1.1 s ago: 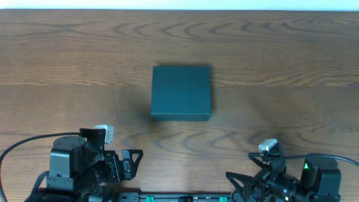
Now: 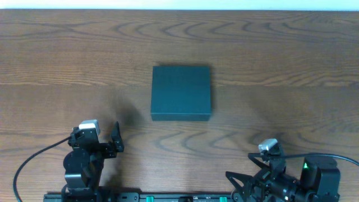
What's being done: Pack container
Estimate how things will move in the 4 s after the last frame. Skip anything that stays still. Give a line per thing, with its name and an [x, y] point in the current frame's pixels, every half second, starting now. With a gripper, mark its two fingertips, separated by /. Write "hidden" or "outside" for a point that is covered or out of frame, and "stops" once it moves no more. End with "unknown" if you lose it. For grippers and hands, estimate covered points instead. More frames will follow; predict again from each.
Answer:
right gripper: [226, 173]/[248, 154] [226, 173]/[248, 154] [226, 173]/[248, 154] [228, 165]/[252, 145] [230, 155]/[256, 136] [229, 154]/[255, 140] stops

